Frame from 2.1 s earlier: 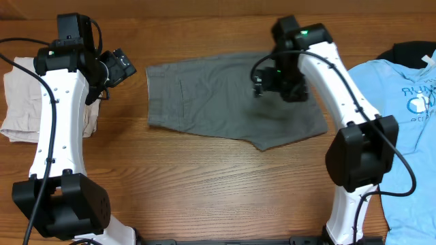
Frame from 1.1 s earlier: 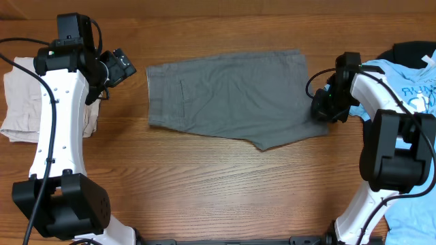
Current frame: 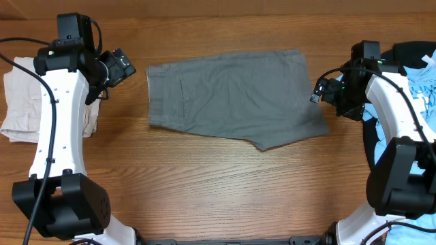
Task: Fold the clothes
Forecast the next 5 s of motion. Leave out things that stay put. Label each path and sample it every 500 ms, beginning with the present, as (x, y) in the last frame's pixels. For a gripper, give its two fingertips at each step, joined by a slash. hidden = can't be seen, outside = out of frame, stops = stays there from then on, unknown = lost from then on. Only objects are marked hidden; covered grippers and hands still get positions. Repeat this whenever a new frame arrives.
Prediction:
grey shorts: (240, 98) (240, 98) (240, 98) (240, 98) (238, 98) (237, 99) (232, 99) (228, 98) stops
robot's left gripper: (100, 93)/(129, 71) (127, 81)/(158, 67) (148, 92)/(178, 85) (143, 110)/(171, 103) (147, 110)/(169, 104) (155, 107)/(164, 105) (157, 103)/(157, 103) (156, 83)/(157, 83) stops
robot's right gripper: (311, 100)/(340, 112) (311, 100)/(340, 112) (311, 100)/(340, 112) (311, 100)/(340, 112) (311, 100)/(340, 112) (311, 100)/(340, 112) (311, 100)/(340, 112) (294, 91)/(318, 104) (245, 106)/(245, 106) (220, 113)/(220, 113) (213, 128)/(213, 128)

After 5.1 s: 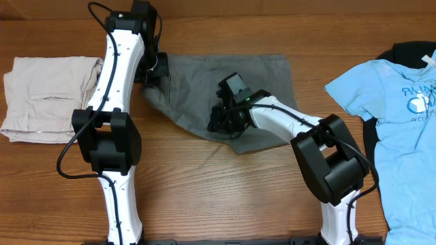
grey shorts: (227, 100) (227, 100) (227, 100) (230, 100) (234, 100) (238, 101) (244, 101) (250, 102) (252, 102) stops
robot's left gripper: (157, 83)/(157, 83) (156, 82)/(157, 82) (158, 78)/(159, 78) (162, 77)/(163, 77) (170, 72)/(171, 72) (186, 70)/(186, 70) (199, 64)/(199, 64) (223, 67)/(223, 67) (231, 66)/(232, 66) (241, 73)/(242, 73) (256, 80)/(257, 80)
robot's right gripper: (213, 128)/(213, 128) (215, 91)/(215, 91) (210, 102)/(210, 102) (222, 65)/(222, 65) (210, 77)/(210, 77) (243, 82)/(243, 82) (301, 108)/(301, 108) (298, 131)/(298, 131) stops

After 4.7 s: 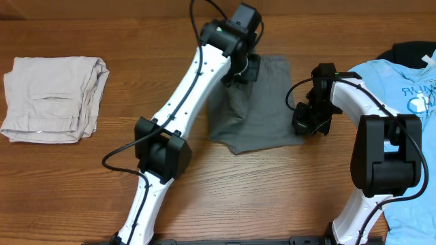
grey shorts: (253, 103) (255, 103) (256, 103) (257, 103) (257, 103) (257, 103) (257, 103) (257, 103) (250, 99) (241, 94) (232, 89)
robot's left gripper: (247, 79)/(248, 79) (259, 81)/(261, 81) (256, 73)/(280, 72) (250, 62)/(250, 62) (247, 81)/(247, 81) (246, 81)/(246, 81) (237, 78)/(237, 78) (238, 112)/(238, 112) (233, 132)/(233, 132) (213, 126)/(213, 126) (154, 92)/(182, 85)
robot's right gripper: (297, 133)/(297, 133) (297, 133)/(297, 133) (301, 138)/(301, 138) (300, 101)/(300, 101) (286, 122)/(286, 122) (286, 128)/(286, 128) (306, 96)/(332, 114) stops

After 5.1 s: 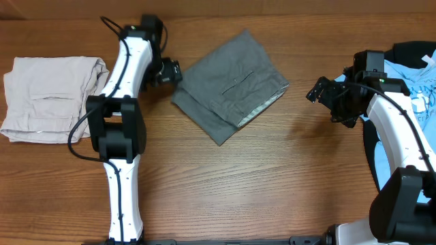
grey shorts: (230, 88) (230, 88) (230, 88) (218, 84) (206, 86) (201, 85) (198, 85) (189, 75) (184, 71) stops
robot's left gripper: (149, 89)/(178, 81) (206, 81)/(206, 81) (241, 113)/(241, 113) (207, 122)/(207, 122) (144, 107)/(147, 107) (194, 88)/(197, 88) (234, 116)/(237, 117) (197, 123)/(198, 123) (168, 111)/(170, 111) (139, 95)/(172, 82) (157, 107)/(184, 90)

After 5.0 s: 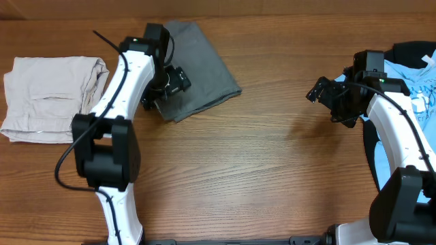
grey shorts: (184, 71) (184, 71) (184, 71) (183, 70) (184, 71) (184, 71) (184, 71) (182, 70) (177, 68) (168, 65) (147, 63)
robot's left gripper: (157, 107)/(184, 90) (162, 115)/(188, 102) (169, 112)/(184, 105) (169, 113)/(186, 106) (154, 111)/(181, 97) (156, 106)/(181, 91) (161, 107)/(176, 97) (166, 104)/(174, 98) (168, 96)/(169, 96) (143, 75)/(144, 75) (139, 68)/(141, 68)

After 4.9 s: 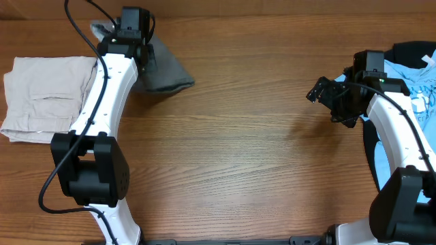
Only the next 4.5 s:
grey shorts: (143, 61) (163, 71) (163, 75) (165, 78) (166, 78) (166, 78) (166, 78) (166, 78) (163, 80) (150, 80)
robot's left gripper: (134, 65)/(136, 64) (158, 81)/(160, 81) (169, 99)/(177, 95) (136, 113)/(158, 102) (123, 104)/(150, 88) (129, 106)/(153, 87) (133, 112)/(154, 91) (137, 107)/(152, 92) (145, 98)/(146, 97) (125, 81)/(127, 81)

